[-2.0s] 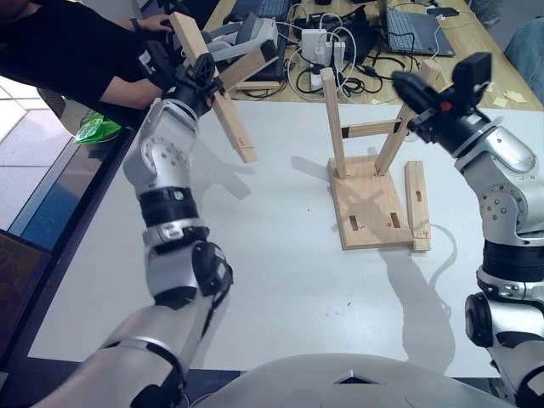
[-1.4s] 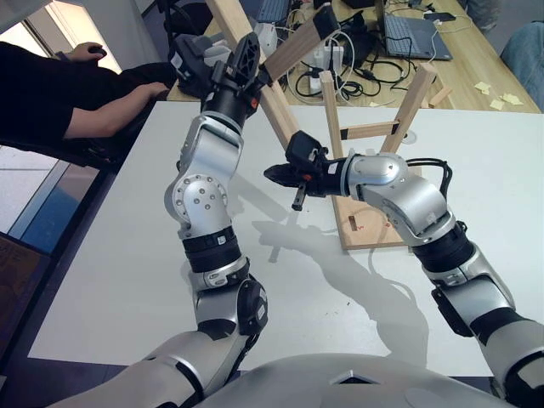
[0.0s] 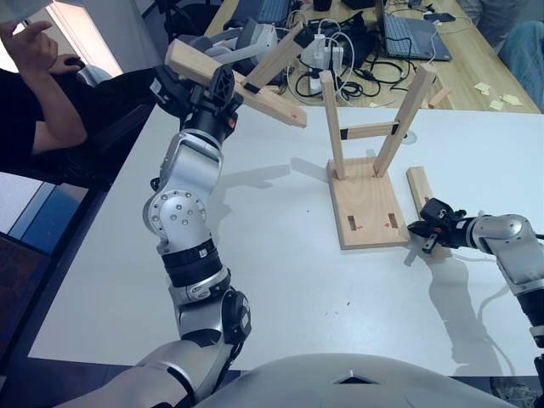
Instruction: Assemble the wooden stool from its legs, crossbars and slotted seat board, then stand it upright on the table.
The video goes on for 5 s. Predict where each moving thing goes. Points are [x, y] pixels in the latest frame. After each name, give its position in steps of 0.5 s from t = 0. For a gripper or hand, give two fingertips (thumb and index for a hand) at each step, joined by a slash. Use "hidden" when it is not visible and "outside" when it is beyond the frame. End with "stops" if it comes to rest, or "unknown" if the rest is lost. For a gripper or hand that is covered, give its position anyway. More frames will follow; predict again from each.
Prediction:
wooden seat board with two legs and crossbar: [371, 172] [360, 170] [355, 170] [354, 169] [354, 169] [354, 169] [354, 169] [354, 169] [354, 169] [355, 164] [356, 157]
wooden leg with attached crossbar: [246, 77] [223, 67] [232, 90] [263, 135] [282, 162] [283, 162] [284, 162] [293, 164] [304, 167] [308, 163] [311, 158]
left gripper: [213, 60]/[227, 65] [190, 54]/[202, 56] [201, 75]/[215, 78] [236, 116]/[253, 121] [257, 140]/[277, 146] [259, 139]/[278, 145] [261, 139]/[279, 145] [270, 141]/[289, 147] [281, 145]/[300, 151] [286, 146]/[305, 150] [290, 146]/[309, 149]
right gripper: [407, 228]/[410, 224] [377, 222]/[380, 219] [379, 204]/[382, 201] [403, 178]/[406, 175] [415, 163]/[419, 159] [411, 163]/[414, 160] [406, 164]/[410, 160] [404, 164]/[408, 161] stops
hand on the left: [80, 68]/[82, 59] [111, 54]/[115, 45] [145, 45]/[151, 34] [181, 39]/[190, 24] [197, 34]/[206, 19] [183, 30]/[191, 19] [169, 26]/[176, 19] [152, 25]/[159, 20] [134, 25]/[141, 21] [105, 42]/[111, 38] [72, 63]/[77, 59]
hand on the right: [14, 24]/[50, 25] outside outside outside [172, 85]/[177, 90] [174, 78]/[180, 82] [176, 70]/[182, 74] [177, 42]/[182, 45] [177, 8]/[181, 12] [168, 34]/[173, 39] [157, 75]/[163, 82]

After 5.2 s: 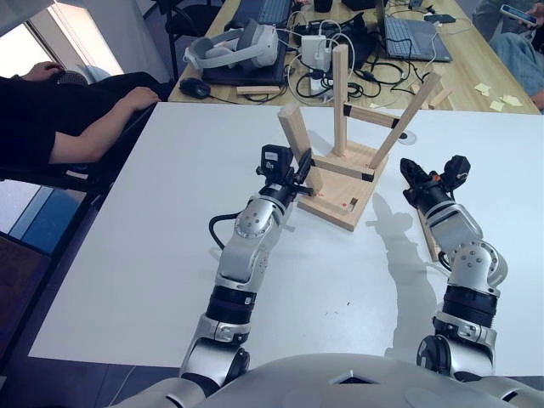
wooden leg with attached crossbar: [312, 156] [301, 149] [287, 143] stops
slotted wooden leg marked 4: [427, 213] [428, 213] [429, 216] [429, 219] [430, 218] [434, 217] [454, 176] [489, 77] [428, 13] [356, 17] [330, 22]
left gripper: [292, 146]/[310, 148] [240, 116]/[279, 118] [180, 100]/[230, 101] [176, 97]/[226, 96] [174, 97]/[223, 96] [160, 82]/[212, 75] [140, 45]/[197, 36] [137, 9]/[198, 7] [232, 0]/[300, 0] [299, 0]/[357, 0] [318, 0]/[358, 0]
right gripper: [400, 161]/[404, 158] [425, 174]/[430, 170] [438, 204]/[445, 198] [429, 213]/[436, 207] [425, 214]/[433, 208] [425, 229]/[437, 225] [441, 198]/[462, 194] [467, 117]/[499, 113] [405, 22]/[452, 15] [334, 31]/[382, 4] [313, 52]/[357, 10]
hand on the left: [59, 71]/[64, 67] [56, 75]/[60, 70] [83, 65]/[87, 60] [118, 49]/[123, 44] [124, 48]/[128, 41] [110, 55]/[112, 45] [99, 60]/[98, 50] [76, 72]/[76, 61] [64, 79]/[62, 68] [86, 67]/[84, 58] [116, 56]/[116, 47]
hand on the right: [152, 91]/[159, 99] [153, 91]/[160, 101] [166, 83]/[172, 92] [171, 80]/[176, 86] [168, 85]/[174, 89] [167, 88]/[175, 90] [164, 92]/[173, 95] [159, 101]/[169, 104] [152, 100]/[165, 101] [162, 91]/[172, 93] [168, 87]/[176, 90]

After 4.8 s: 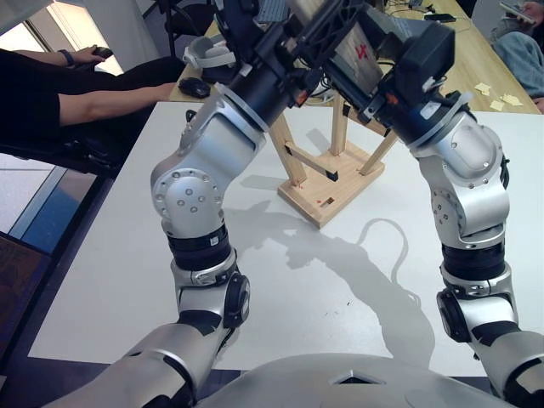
wooden seat board with two legs and crossbar: [350, 152] [350, 152] [350, 152] [350, 152] [350, 152] [350, 152] [350, 152] [350, 152] [356, 155] [362, 158] [366, 161]
wooden leg with attached crossbar: [287, 143] [287, 143] [287, 143] [287, 143] [287, 143] [287, 143] [287, 143] [287, 143] [309, 156] [333, 169] [352, 180]
slotted wooden leg marked 4: [332, 21] [326, 23] [287, 30] [308, 51] [334, 77] [339, 77] [344, 78] [382, 39] [406, 68] [429, 103] [447, 133]
left gripper: [319, 0]/[364, 0] [317, 0]/[352, 0] [287, 8]/[313, 9] [329, 68]/[342, 83] [327, 145]/[328, 166] [326, 126]/[330, 158] [325, 107]/[331, 150] [190, 23]/[231, 47] [227, 56]/[263, 78] [278, 99]/[305, 120] [308, 126]/[332, 145]
right gripper: [314, 49]/[361, 8] [310, 55]/[353, 13] [327, 82]/[361, 40] [376, 9]/[422, 3] [308, 63]/[373, 27] [315, 55]/[363, 36] [322, 46]/[353, 46] [412, 3]/[436, 3] [433, 36]/[454, 37] [448, 75]/[467, 77] [460, 108]/[477, 110]
hand on the left: [104, 59]/[103, 50] [131, 53]/[131, 43] [161, 47]/[165, 35] [191, 36]/[201, 27] [203, 31]/[211, 22] [194, 29]/[204, 19] [186, 27]/[196, 16] [181, 22]/[191, 9] [168, 19]/[176, 6] [154, 16]/[161, 4] [144, 15]/[149, 4]
hand on the right: [169, 84]/[177, 87] [166, 91]/[174, 94] [159, 97]/[169, 99] outside outside outside [102, 66]/[110, 72] [134, 66]/[145, 72] [153, 57]/[163, 63] [171, 46]/[179, 53] [184, 38]/[191, 47]

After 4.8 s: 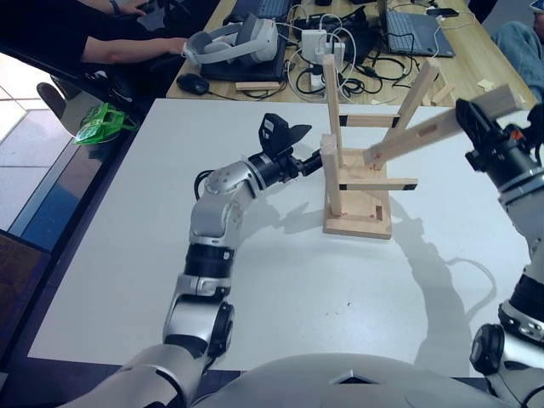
wooden seat board with two legs and crossbar: [366, 160] [368, 163] [371, 167] [373, 170] [374, 169] [371, 169] [362, 171] [360, 170] [361, 166] [361, 163] [365, 168]
wooden leg with attached crossbar: [348, 178] [359, 183] [370, 187] [380, 190] [387, 189] [388, 190] [377, 192] [377, 192] [380, 187] [384, 184] [393, 188]
slotted wooden leg marked 4: [445, 127] [453, 147] [462, 167] [468, 183] [462, 178] [458, 174] [442, 171] [440, 172] [443, 165] [446, 160] [453, 163]
left gripper: [311, 127]/[333, 147] [302, 125]/[329, 140] [294, 124]/[324, 134] [287, 123]/[321, 128] [288, 124]/[323, 129] [290, 125]/[325, 130] [291, 124]/[326, 129] [291, 124]/[326, 129] [290, 124]/[325, 129] [290, 124]/[324, 130] [218, 119]/[259, 117]
right gripper: [458, 100]/[475, 103] [464, 123]/[480, 124] [470, 146]/[485, 146] [473, 163]/[487, 162] [463, 159]/[477, 158] [456, 154]/[471, 153] [438, 150]/[453, 149] [436, 153]/[451, 151] [433, 153]/[462, 152] [448, 114]/[492, 115] [441, 114]/[464, 113]
hand on the left: [145, 14]/[150, 3] [142, 18]/[146, 7] [138, 22]/[141, 12] [134, 27]/[135, 18] [123, 40]/[124, 30] [99, 68]/[98, 57] [68, 108]/[62, 93] [45, 128]/[36, 113] [53, 109]/[46, 95] [73, 86]/[68, 73] [151, 58]/[155, 45]
hand on the right: [184, 39]/[190, 47] [185, 37]/[192, 49] [186, 35]/[193, 51] [186, 38]/[193, 55] [182, 59]/[189, 66] [144, 59]/[154, 59] [167, 103]/[181, 106] [165, 103]/[180, 107] [162, 98]/[175, 104] [160, 93]/[170, 99] [168, 93]/[176, 95]

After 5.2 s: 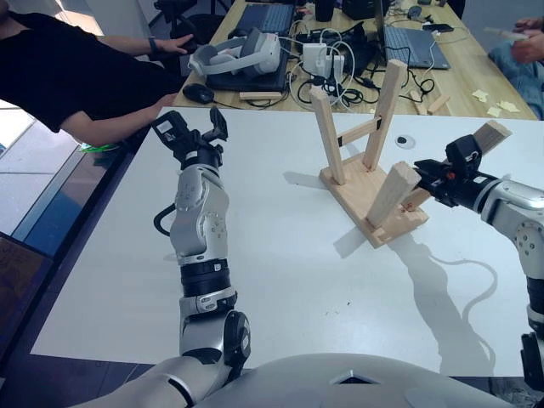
wooden seat board with two legs and crossbar: [368, 171] [367, 167] [373, 168] [382, 175] [387, 180] [387, 180] [386, 180] [381, 181] [366, 184] [361, 177] [359, 174]
wooden leg with attached crossbar: [399, 190] [411, 186] [437, 189] [468, 192] [482, 192] [482, 192] [481, 192] [476, 192] [464, 188] [461, 174] [457, 164]
slotted wooden leg marked 4: [457, 166] [462, 157] [468, 148] [474, 142] [478, 141] [477, 142] [475, 142] [468, 141] [447, 138] [437, 142] [431, 144]
left gripper: [169, 115]/[214, 107] [177, 126]/[218, 116] [187, 128]/[228, 119] [191, 130]/[233, 120] [234, 153]/[270, 150] [296, 187]/[313, 189] [333, 203]/[338, 206] [335, 210]/[338, 213] [322, 220]/[323, 223] [314, 214]/[316, 217] [311, 211]/[312, 213]
right gripper: [413, 167]/[415, 162] [399, 6]/[406, 0] [380, 123]/[386, 118] [411, 128]/[417, 124] outside [468, 240]/[473, 236] [456, 240]/[459, 236] [448, 240]/[452, 235] [443, 241]/[445, 235] [437, 241]/[440, 235] [436, 239]/[439, 234]
hand on the left: [186, 51]/[193, 36] [202, 34]/[209, 24] [208, 30]/[213, 23] [209, 26]/[215, 18] [205, 20]/[209, 14] [184, 25]/[188, 20] [142, 46]/[142, 39] [92, 71]/[89, 64] [73, 78]/[71, 71] [101, 66]/[99, 59] [137, 51]/[137, 38]
hand on the right: [173, 94]/[180, 96] [156, 89]/[167, 95] [164, 80]/[174, 85] [172, 76]/[179, 81] [177, 75]/[183, 79] [175, 84]/[181, 88] [165, 97]/[171, 103] [140, 112]/[148, 120] [129, 123]/[138, 131] [147, 105]/[154, 108] [154, 93]/[157, 89]

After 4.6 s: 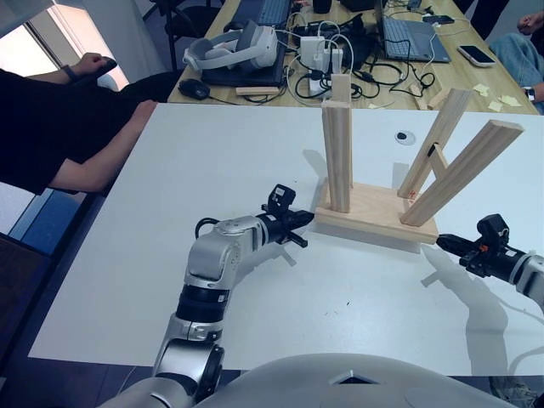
wooden leg with attached crossbar: [460, 171] [457, 163] [453, 155] [448, 147] [442, 141] [436, 134] [431, 132] [427, 131] [422, 132] [418, 132] [416, 133]
slotted wooden leg marked 4: [434, 143] [430, 144] [425, 145] [420, 149] [414, 155] [408, 160] [402, 166] [399, 171] [396, 173] [394, 176] [393, 177]
left gripper: [313, 213]/[314, 216] [310, 210]/[312, 213] [307, 206]/[309, 210] [306, 201]/[307, 205] [305, 195]/[306, 199] [304, 189]/[305, 192] [305, 186]/[306, 189] [303, 188]/[304, 191] [296, 196]/[298, 199] [290, 204]/[292, 208] [296, 212]/[298, 216]
right gripper: [436, 241]/[439, 235] [436, 238]/[439, 233] [436, 236]/[439, 231] [437, 231]/[440, 226] [438, 223]/[441, 219] [439, 216]/[443, 212] [441, 210]/[444, 207] [442, 209]/[445, 206] [441, 212]/[445, 210] [441, 216]/[444, 213] [430, 219]/[434, 216]
hand on the left: [106, 64]/[105, 56] [144, 48]/[146, 33] [182, 32]/[187, 10] [200, 24]/[206, 1] [206, 23]/[212, 2] [211, 21]/[217, 3] [212, 22]/[216, 2] [196, 28]/[199, 9] [159, 42]/[162, 25] [121, 55]/[126, 42] [117, 57]/[123, 46]
hand on the right: [150, 101]/[157, 104] [155, 91]/[157, 85] [160, 81]/[156, 67] [165, 75]/[161, 59] [170, 70]/[169, 57] [176, 66]/[178, 56] [188, 50]/[194, 45] [187, 48]/[197, 47] [164, 71]/[176, 73] [141, 94]/[155, 98] [141, 101]/[155, 105]

